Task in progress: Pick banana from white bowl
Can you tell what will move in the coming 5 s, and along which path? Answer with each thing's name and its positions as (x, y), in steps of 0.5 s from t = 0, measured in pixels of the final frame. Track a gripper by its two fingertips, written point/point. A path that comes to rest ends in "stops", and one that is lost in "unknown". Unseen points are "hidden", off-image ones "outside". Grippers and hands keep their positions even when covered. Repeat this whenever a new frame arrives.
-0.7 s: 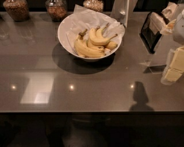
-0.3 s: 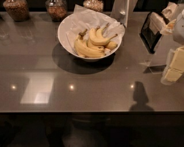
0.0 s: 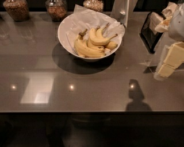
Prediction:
robot gripper: (158, 78)/(156, 29) (134, 63)/(138, 21) (116, 53)/(123, 14) (105, 47)/(114, 11) (102, 46)/(112, 10) (100, 44)/(108, 12) (98, 39)/(102, 22) (98, 37)/(98, 29) (97, 39)/(98, 30) (96, 40)/(98, 30) (96, 41)/(97, 30)

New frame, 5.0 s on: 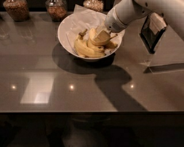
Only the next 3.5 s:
yellow banana: (99, 39) (99, 39) (99, 39) (99, 39) (99, 39) (99, 39) (99, 36) (100, 31)
robot gripper: (96, 41)/(97, 30) (96, 43)/(98, 32) (96, 44)/(98, 33) (95, 45)/(98, 33) (96, 45)/(98, 33) (96, 45)/(98, 34) (97, 41)/(99, 32) (97, 36)/(100, 27)

